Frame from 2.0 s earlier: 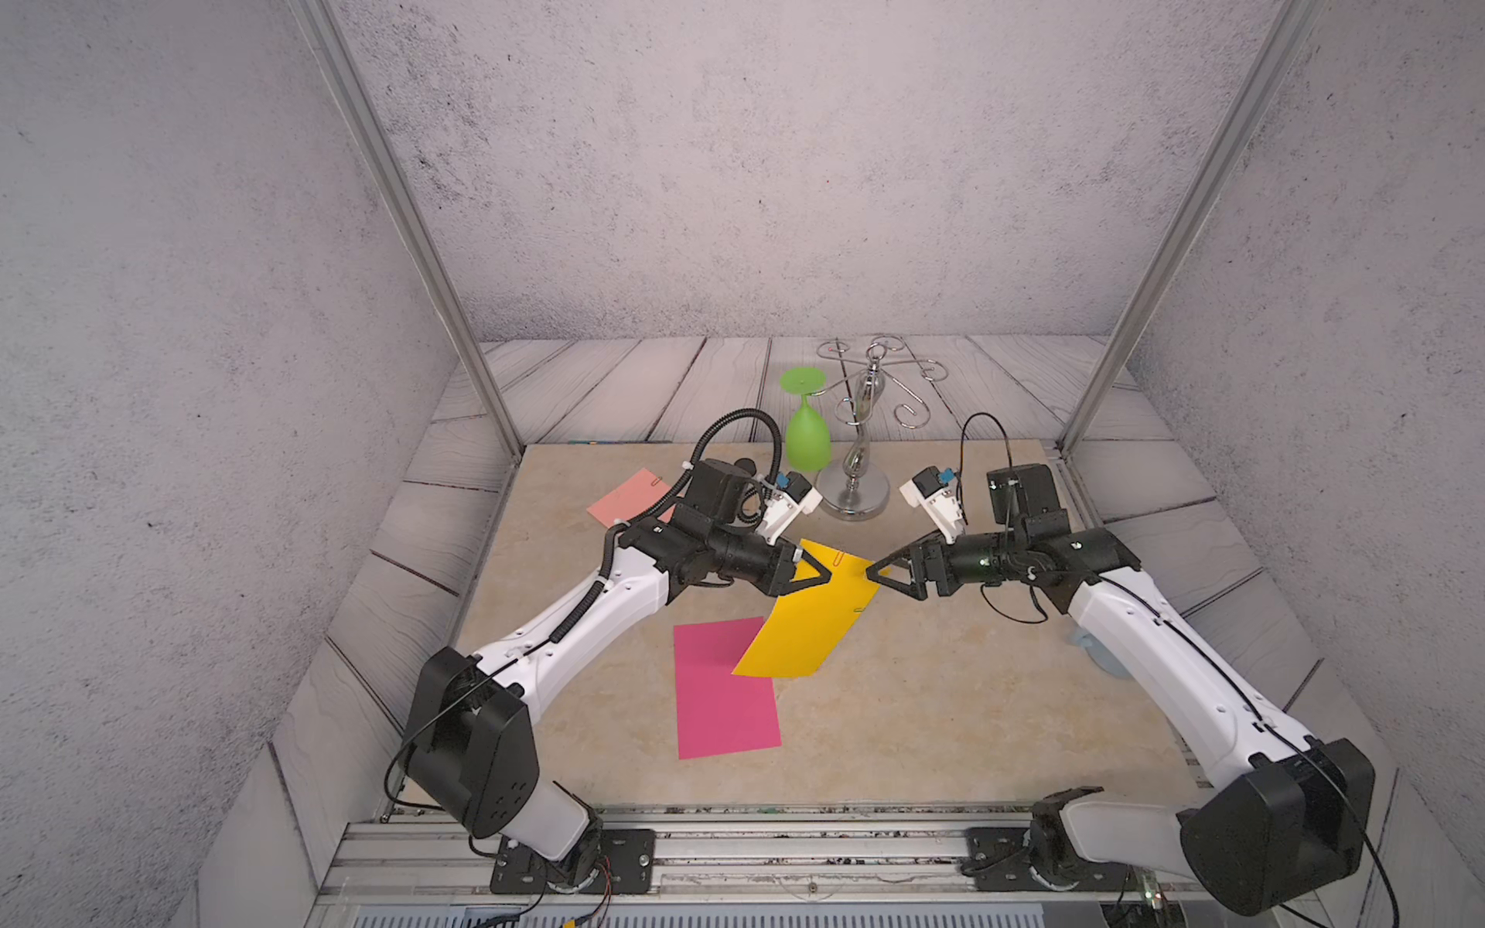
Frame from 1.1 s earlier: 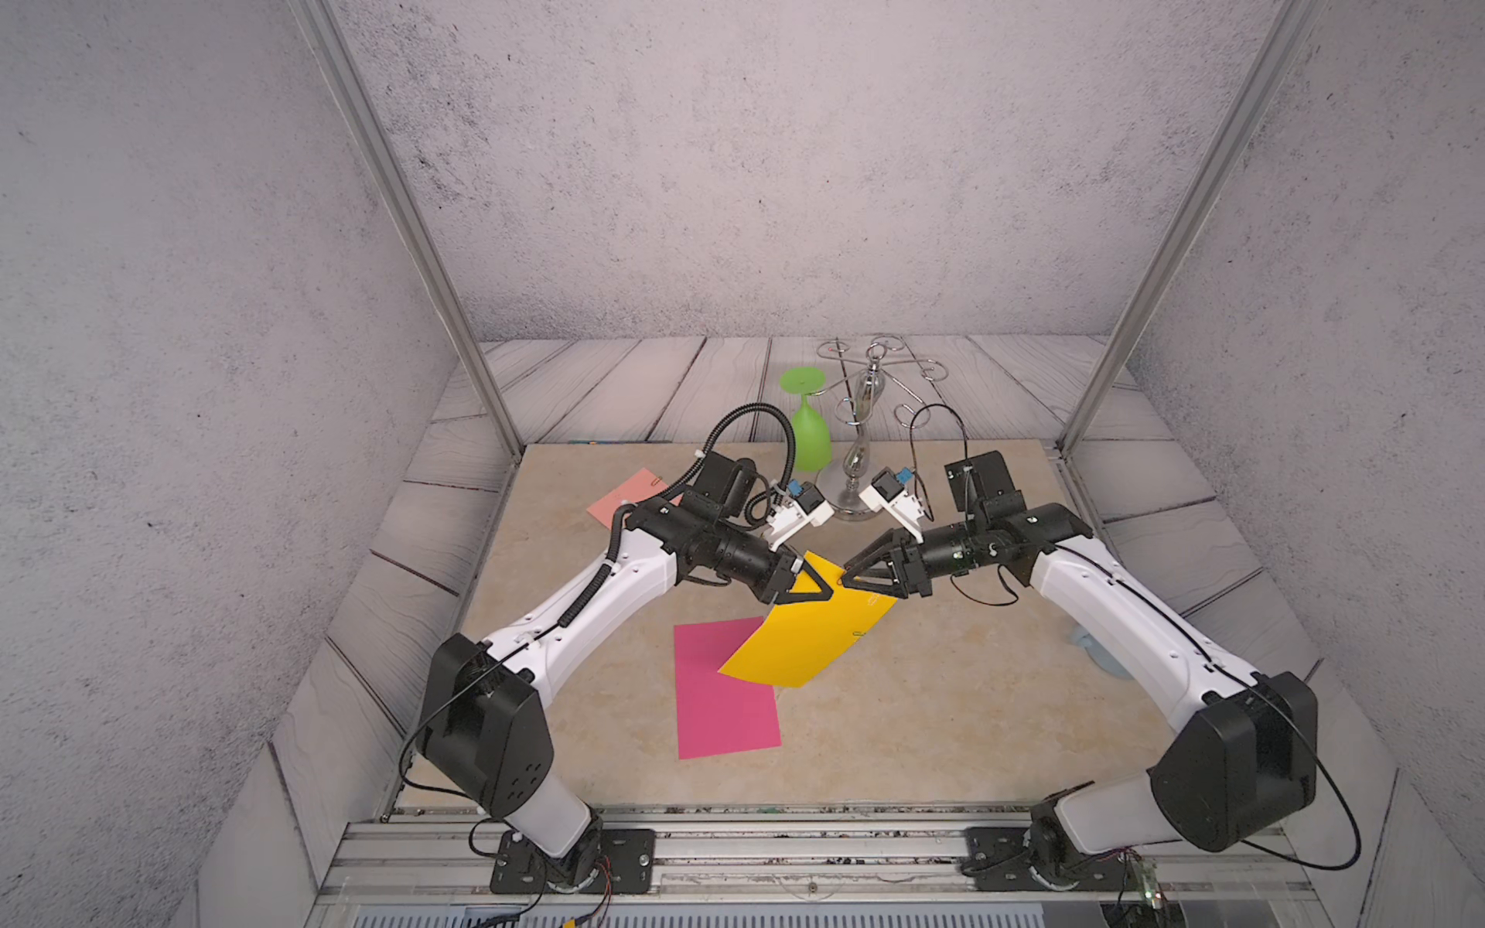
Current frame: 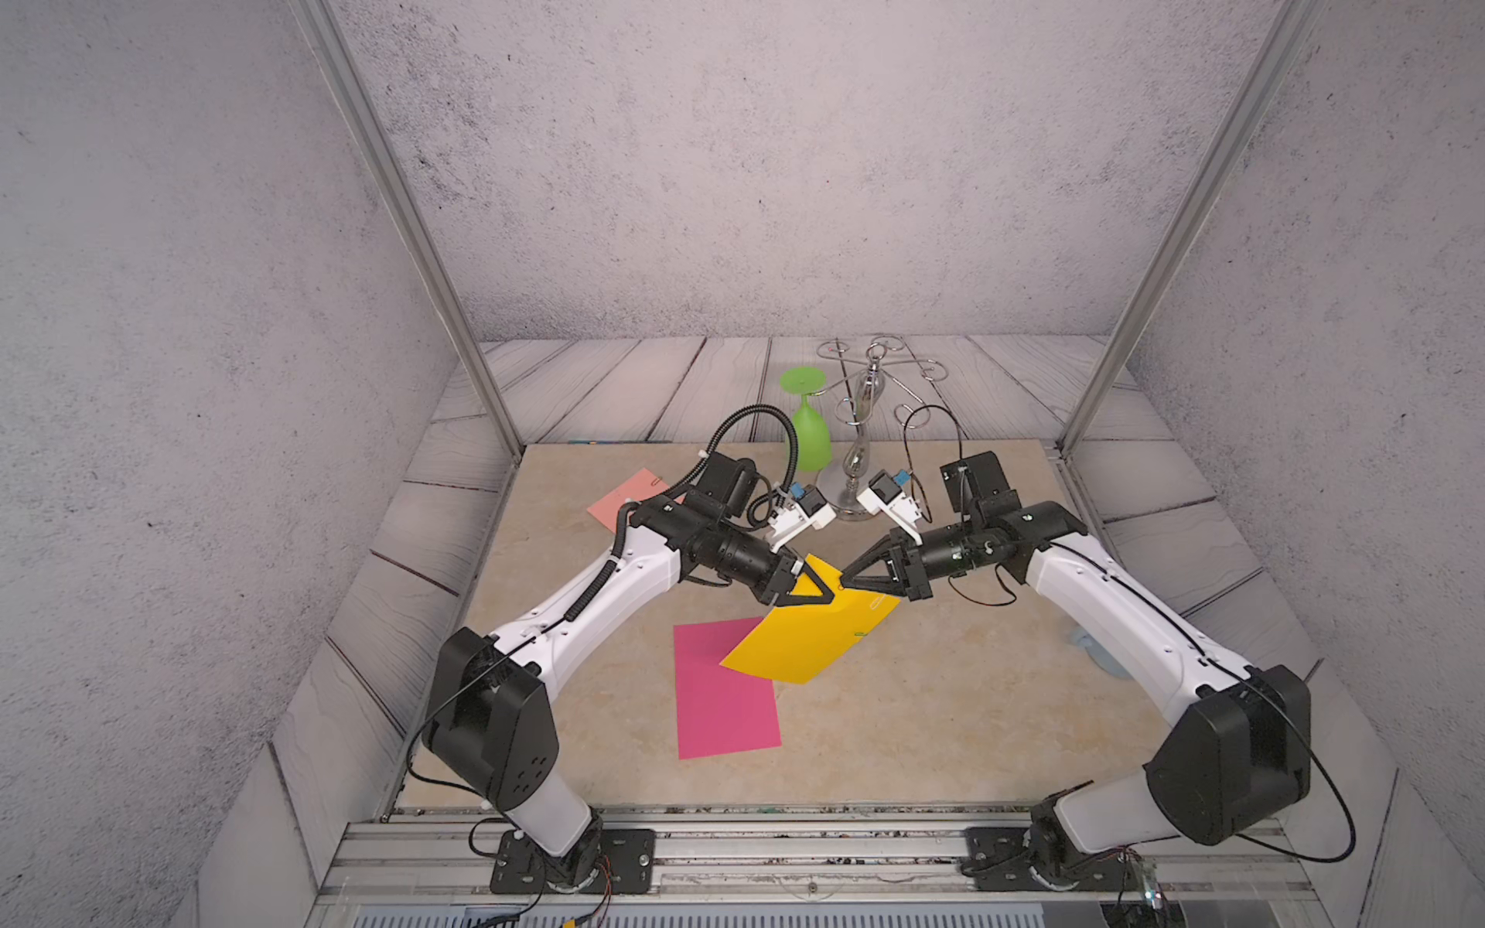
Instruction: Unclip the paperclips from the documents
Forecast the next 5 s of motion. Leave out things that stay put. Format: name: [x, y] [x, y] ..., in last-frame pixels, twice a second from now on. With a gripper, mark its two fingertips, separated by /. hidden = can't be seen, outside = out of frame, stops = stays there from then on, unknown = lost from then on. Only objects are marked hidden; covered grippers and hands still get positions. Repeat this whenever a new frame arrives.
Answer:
reddish paperclip: [842, 580] [842, 580] [841, 581] [840, 582] [841, 582] [841, 584] [840, 583] [866, 566] [910, 539] [958, 554] [968, 568]
robot's right gripper: [841, 581]/[842, 579] [841, 581]/[841, 580] [841, 581]/[841, 580] [841, 580]/[841, 580] [842, 579]/[842, 578] [843, 576]/[843, 575] [843, 574]/[843, 574] [848, 564]/[848, 564] [903, 527]/[903, 527] [962, 545]/[963, 545] [971, 560]/[973, 561]

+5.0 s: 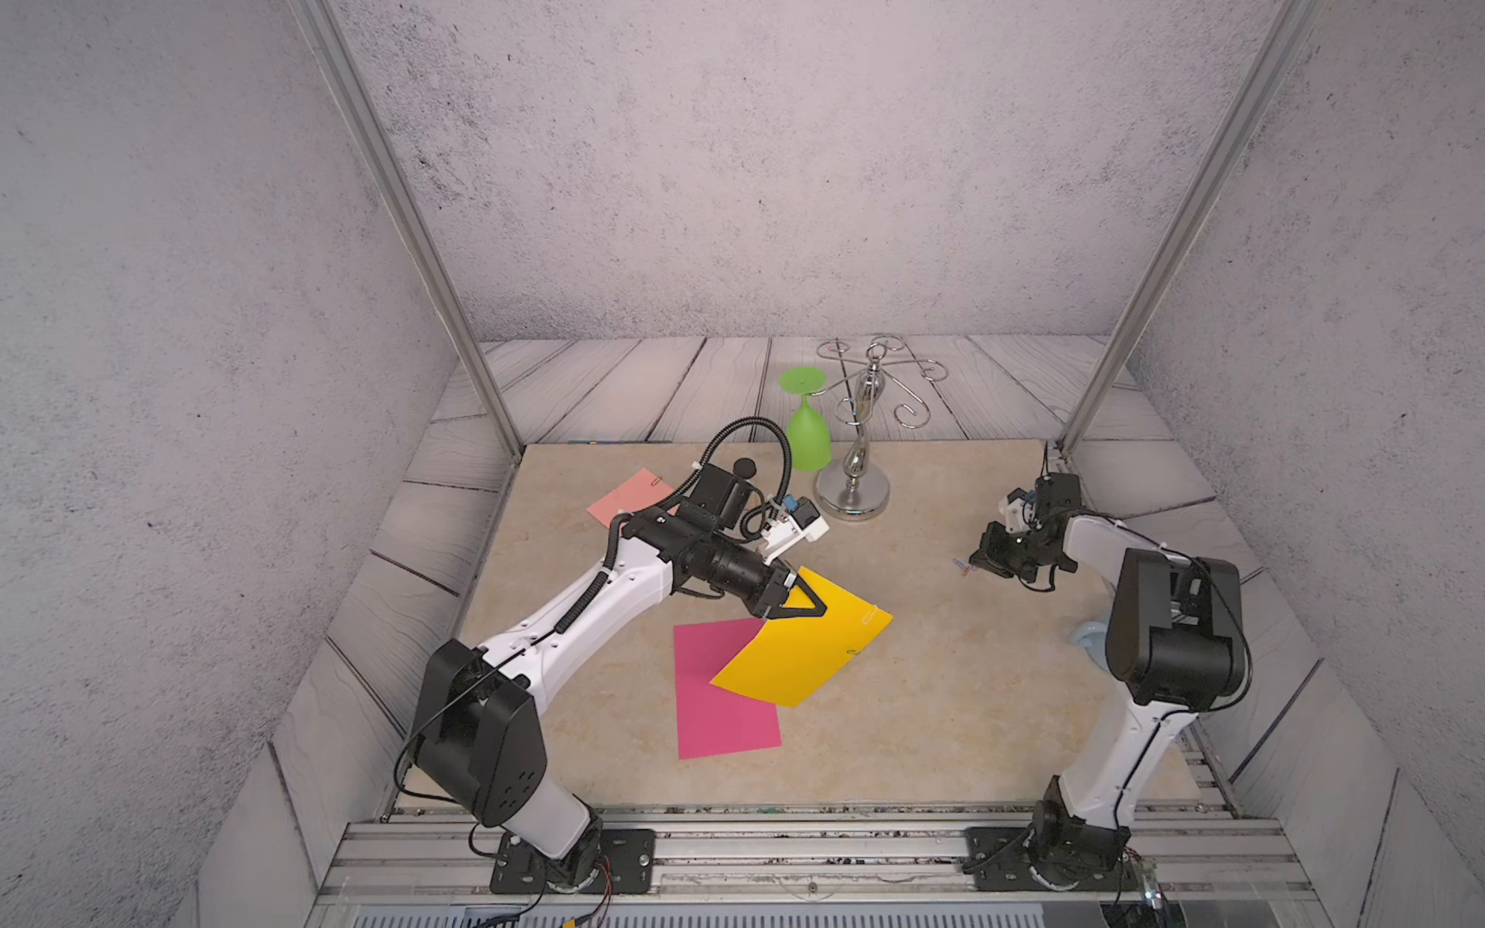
yellow paper sheet: [803, 638] [803, 626] [804, 605] [805, 601] [803, 600] [793, 596] [790, 586] [796, 586] stops
pale paperclip: [870, 612] [863, 589] [864, 563] [865, 559] [863, 560] [853, 552] [853, 541] stops
blue-green paperclip: [851, 652] [851, 631] [854, 607] [858, 603] [858, 605] [845, 598] [841, 583] stops
robot's left gripper: [823, 610]/[824, 610] [820, 592]/[820, 592] [819, 571]/[820, 572] [822, 563]/[822, 564] [807, 554]/[808, 554] [799, 554]/[800, 555] [801, 549]/[802, 549] stops
robot's right gripper: [971, 560]/[973, 561] [955, 562]/[975, 574] [901, 549]/[920, 548] [882, 561]/[889, 546] [880, 563]/[885, 544] [882, 561]/[886, 542] [874, 565]/[874, 544] [848, 564]/[847, 550] stops

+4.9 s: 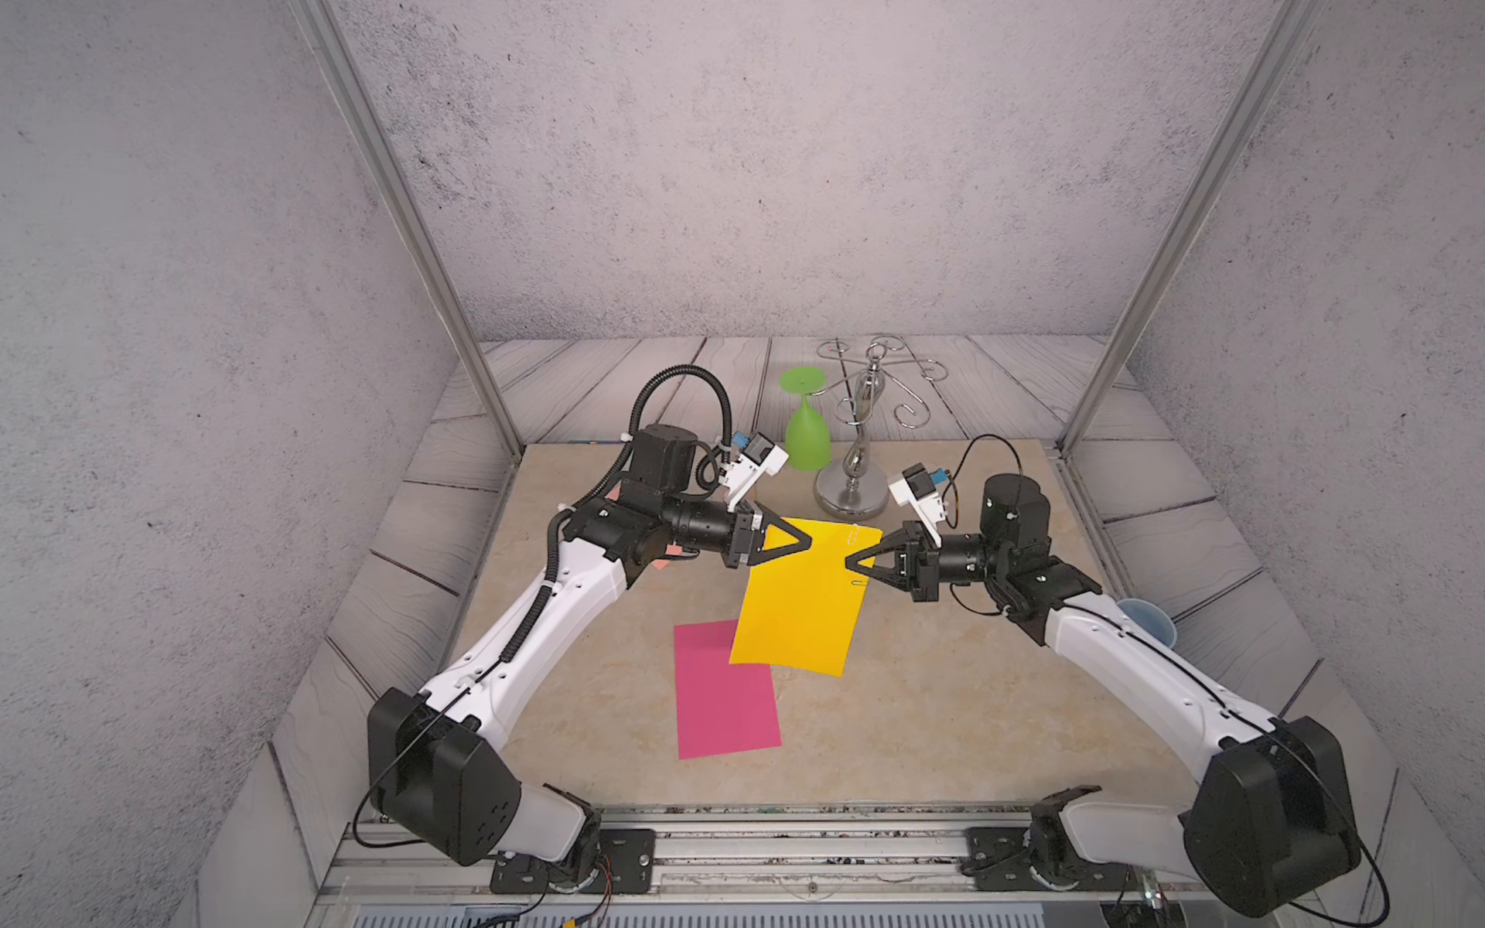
yellow paper sheet: [803, 596] [782, 603] [773, 645] stops
pale paperclip: [856, 534] [838, 559] [831, 592] stops
blue-green paperclip: [856, 582] [833, 594] [828, 638] stops
robot's left gripper: [810, 541]/[810, 541] [802, 563]/[802, 563] [796, 597]/[796, 597] stops
robot's right gripper: [846, 562]/[846, 562] [852, 560]/[853, 533] [842, 599]/[841, 573] [835, 609]/[832, 592] stops

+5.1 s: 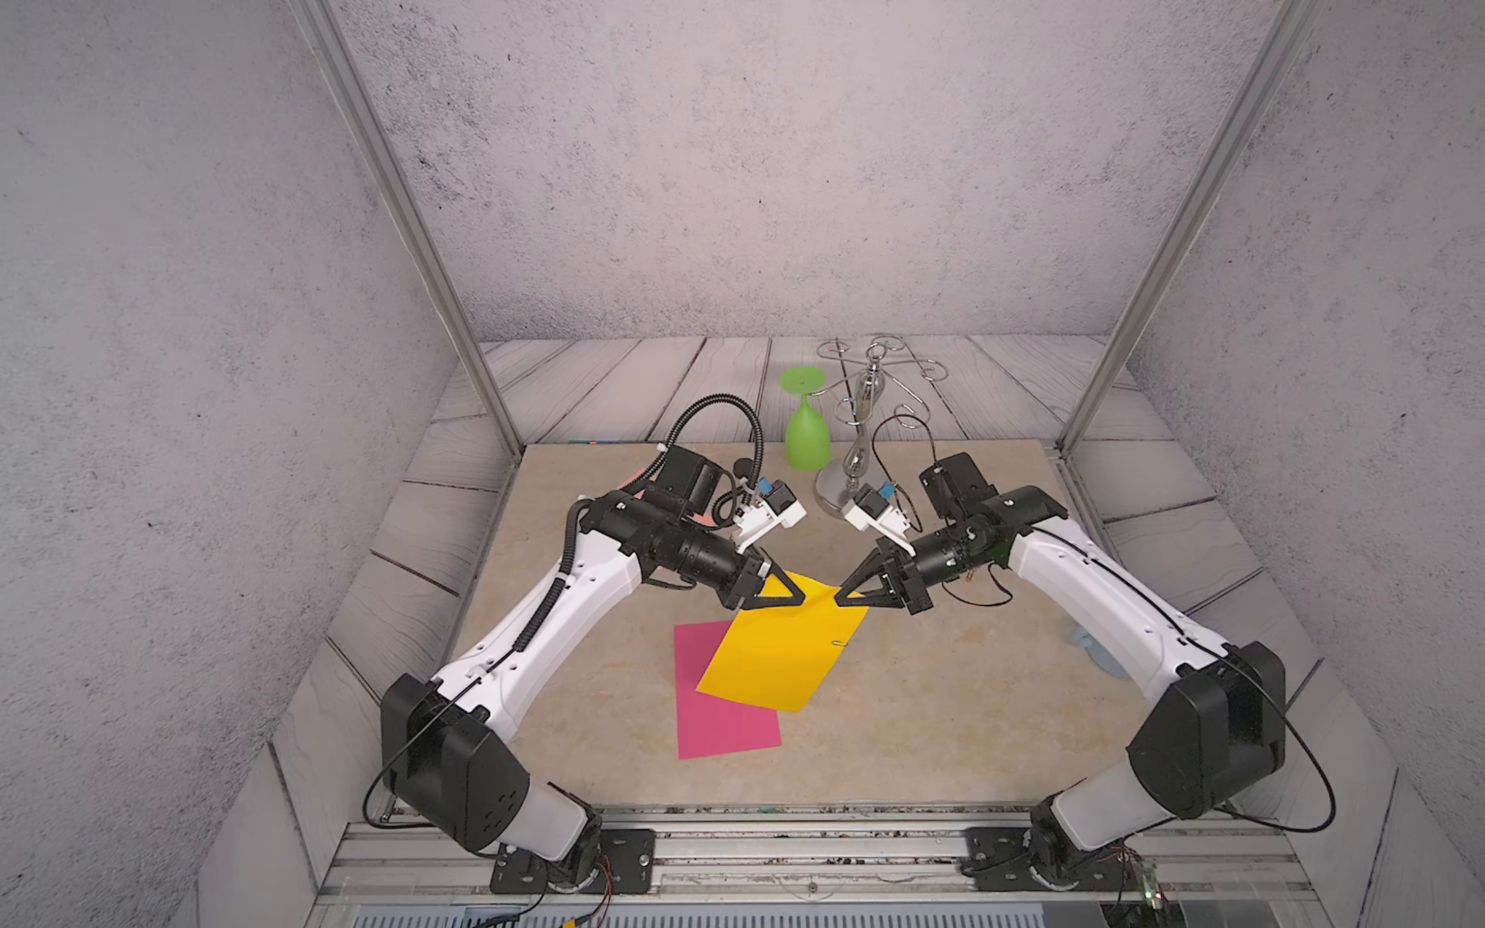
yellow paper sheet: [780, 643] [773, 652] [770, 644] [770, 632] [770, 629] [770, 628] [771, 618] [784, 599] [804, 582] [819, 575] [825, 571]
pale paperclip: [838, 599] [840, 594] [852, 569] [922, 548] [960, 574] [958, 585] stops
blue-green paperclip: [838, 643] [828, 650] [826, 644] [821, 630] [819, 624] [819, 623] [819, 610] [832, 586] [854, 568] [870, 561] [878, 561]
robot's left gripper: [801, 599]/[802, 600] [797, 604]/[798, 604] [796, 603]/[796, 604] [795, 591]/[796, 592] [793, 588]/[794, 588] [793, 586]/[794, 586] [792, 582]/[793, 582] [797, 555]/[797, 556] [821, 529]/[822, 529] stops
robot's right gripper: [838, 599]/[838, 598] [841, 595]/[841, 594] [852, 569]/[852, 568] [937, 545]/[937, 545] [965, 575]/[965, 575] [962, 581]/[966, 583] [957, 575]/[975, 584] [906, 556]/[931, 557] [870, 565]/[879, 544] [862, 542]/[862, 535] [862, 539]/[862, 539]

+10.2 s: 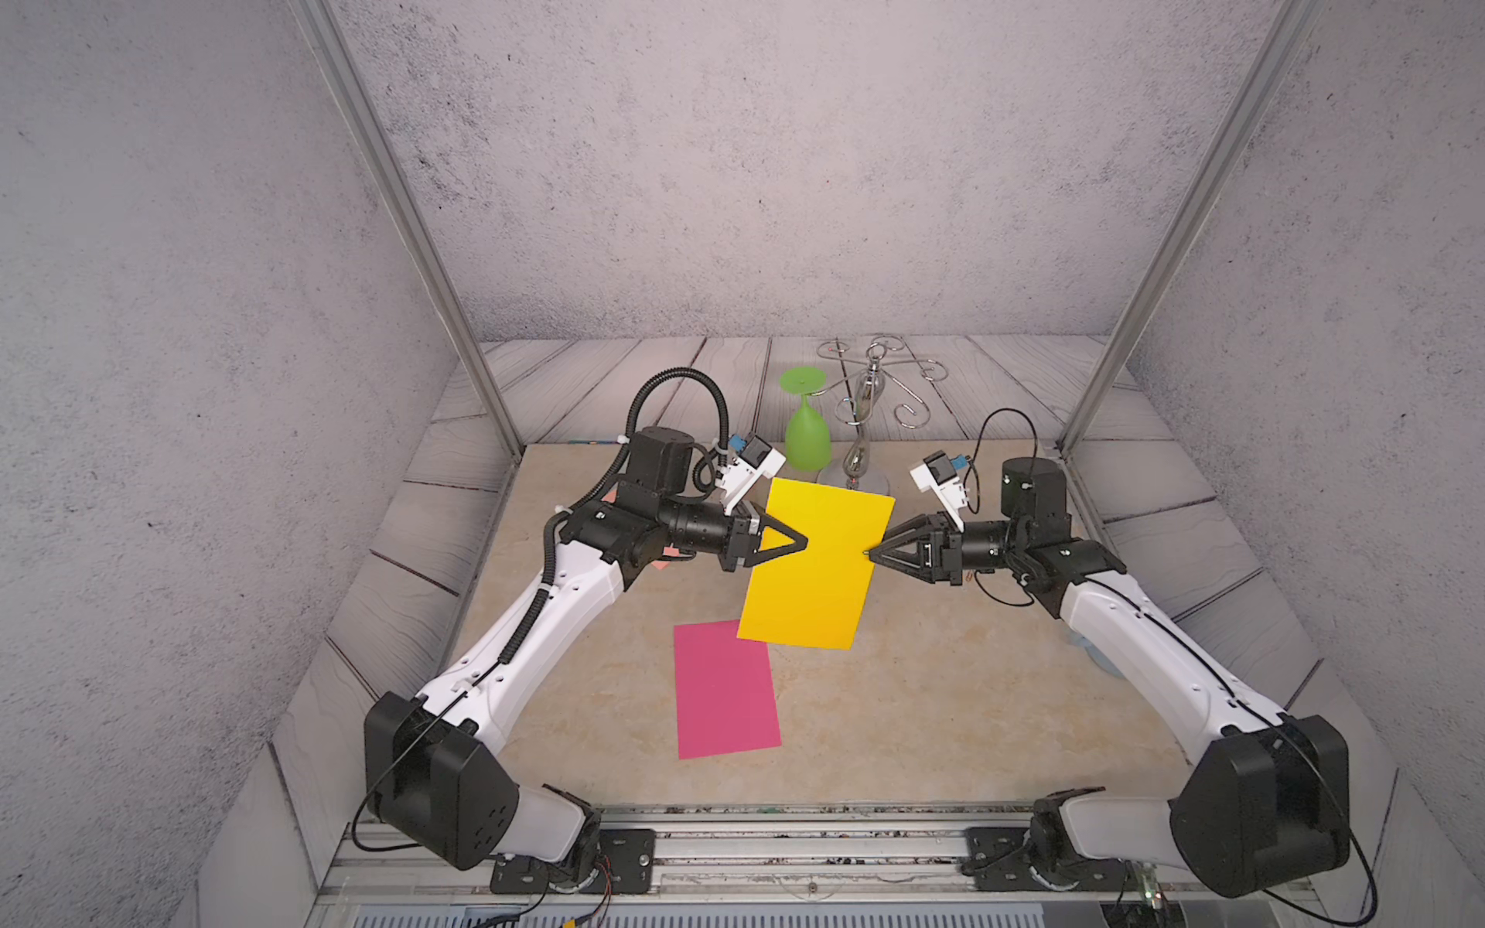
blue-green paperclip: [870, 552] [870, 552] [870, 552] [869, 554] [868, 554] [868, 554] [868, 554] [868, 554] [872, 550] [904, 557] [935, 564]
robot's right gripper: [869, 554]/[869, 546] [865, 551]/[865, 548] [866, 551]/[865, 551] [866, 551]/[866, 551] [867, 552]/[866, 551] [868, 551]/[868, 551] [868, 552]/[868, 552] [868, 552]/[868, 552] [874, 549]/[874, 548] [900, 528]/[900, 528] [953, 561]/[953, 562]

